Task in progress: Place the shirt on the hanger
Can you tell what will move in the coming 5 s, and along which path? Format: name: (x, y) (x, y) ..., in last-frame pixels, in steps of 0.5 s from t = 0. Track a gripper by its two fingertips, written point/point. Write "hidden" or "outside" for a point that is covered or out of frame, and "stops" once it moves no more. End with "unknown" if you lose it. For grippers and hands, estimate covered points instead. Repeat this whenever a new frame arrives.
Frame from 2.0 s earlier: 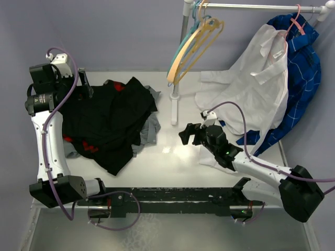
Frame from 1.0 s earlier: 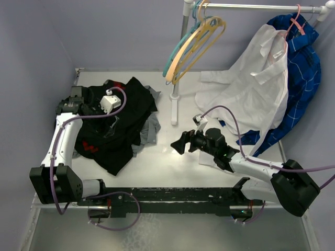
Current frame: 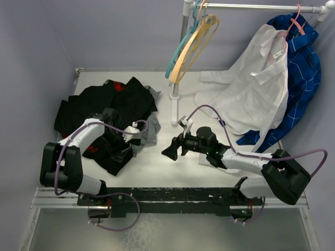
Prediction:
black shirt: (109, 121) (109, 121) (110, 119) (110, 119) (111, 118) (114, 116) (119, 110) (138, 101) (161, 105) (170, 121) (169, 117)
robot's left gripper: (118, 152)/(122, 161) (120, 147)/(120, 147) (118, 128)/(118, 128) (117, 127)/(117, 127) (117, 127)/(117, 127) (117, 110)/(117, 110) (111, 80)/(125, 98) (102, 71)/(119, 87) (109, 64)/(125, 81) (138, 91)/(141, 112) (160, 99)/(158, 119)
robot's right gripper: (162, 152)/(171, 142) (157, 158)/(165, 145) (150, 165)/(156, 145) (132, 154)/(139, 137) (124, 137)/(124, 136) (138, 107)/(138, 107) (145, 77)/(145, 77) (170, 29)/(171, 29) outside outside (202, 16)/(202, 16)

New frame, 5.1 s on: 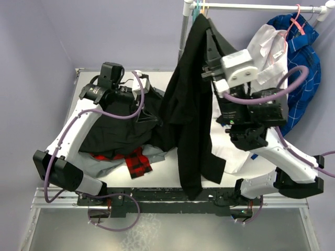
black shirt: (169, 116) (166, 120) (167, 120) (169, 117) (159, 120) (148, 127) (144, 137) stops
robot's left gripper: (161, 99)/(159, 118) (177, 106)/(173, 124) (168, 116)/(168, 116) (143, 87)/(143, 87) (115, 68)/(115, 68) (108, 76)/(108, 76) (129, 129)/(129, 129) (132, 109)/(130, 117) (131, 104)/(125, 122) (131, 123)/(124, 139) (125, 131)/(125, 131)
robot's right gripper: (208, 17)/(208, 17) (203, 27)/(204, 27) (210, 33)/(211, 32) (231, 32)/(231, 32) (225, 43)/(226, 43) (202, 88)/(202, 88) (181, 141)/(181, 141) (193, 124)/(193, 124) (194, 116)/(194, 116) stops

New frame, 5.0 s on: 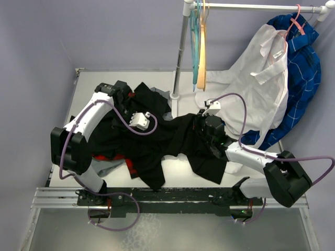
robot's left gripper: (125, 131)/(125, 131) (122, 97)/(122, 97) (111, 82)/(111, 82) (99, 70)/(99, 70) (99, 86)/(99, 86) (118, 75)/(118, 75) (118, 67)/(128, 82) (102, 60)/(121, 74) (107, 87)/(124, 99) (104, 87)/(122, 99) (104, 87)/(121, 99)
robot's right gripper: (194, 115)/(194, 115) (197, 116)/(197, 116) (199, 110)/(199, 110) (177, 136)/(177, 136) (173, 142)/(174, 142) (178, 139)/(178, 139) (176, 130)/(188, 124) (205, 109)/(222, 100) (212, 35)/(228, 35) (202, 40)/(217, 40) (199, 44)/(213, 45)

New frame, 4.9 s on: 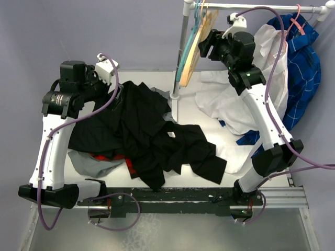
yellow plastic hanger: (201, 45) (202, 43) (201, 43) (201, 41) (208, 43) (216, 54) (232, 72) (247, 96) (228, 143) (207, 169) (197, 157)
robot's left gripper: (104, 87)/(121, 99) (104, 88)/(121, 100) (104, 88)/(121, 100) (104, 89)/(121, 100) (105, 89)/(122, 101) (106, 90)/(122, 102) (145, 108)/(152, 124) (156, 122)/(162, 138) (154, 128)/(157, 135) (159, 124)/(159, 124) (159, 123)/(159, 123)
robot's right gripper: (200, 44)/(214, 44) (194, 45)/(208, 45) (187, 44)/(205, 44) (192, 39)/(201, 39) (201, 42)/(202, 42) (213, 43)/(214, 43) (226, 44)/(227, 44) (250, 95)/(251, 95) (235, 140)/(236, 140) (216, 167)/(217, 167) (208, 154)/(208, 154)

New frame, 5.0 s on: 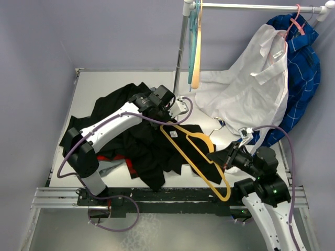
yellow plastic hanger: (197, 156) (193, 146) (187, 146) (179, 145) (176, 142) (179, 146) (181, 149) (182, 149) (182, 144) (182, 138) (177, 133)
robot's left gripper: (159, 123)/(159, 123) (159, 120)/(159, 120) (155, 110)/(155, 110) (156, 111)/(156, 111) (156, 115)/(156, 115) (152, 108)/(152, 108) (148, 102)/(148, 102) (149, 96)/(149, 97) (152, 106)/(152, 106) (156, 112)/(156, 112) (165, 115)/(165, 115)
robot's right gripper: (208, 153)/(208, 153) (203, 142)/(203, 142) (193, 146)/(194, 146) (188, 140)/(188, 140) (184, 137)/(184, 137) (185, 145)/(186, 145) (189, 145)/(189, 145) (190, 145)/(191, 145) (189, 141)/(190, 141) (187, 135)/(188, 135) (181, 130)/(182, 130)

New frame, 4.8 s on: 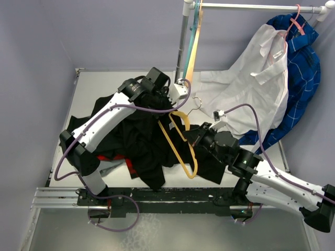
yellow plastic hanger: (178, 134) (174, 131) (172, 128) (172, 126) (171, 127) (173, 129) (173, 129) (173, 129) (173, 130) (174, 130) (172, 125)
robot's left gripper: (164, 113)/(164, 113) (166, 116)/(166, 117) (165, 115)/(165, 116) (158, 107)/(166, 124) (145, 80)/(147, 99) (163, 93)/(157, 110) (170, 104)/(163, 119) (173, 109)/(167, 120) (175, 112)/(172, 117) (171, 118)/(171, 118) (164, 117)/(164, 118)
robot's right gripper: (183, 132)/(184, 132) (178, 129)/(179, 129) (174, 127)/(174, 127) (175, 124)/(175, 124) (176, 123)/(176, 123) (178, 125)/(179, 125) (178, 125)/(178, 125) (178, 125)/(179, 124) (177, 126)/(178, 126) (177, 128)/(178, 128) (196, 123)/(210, 117)

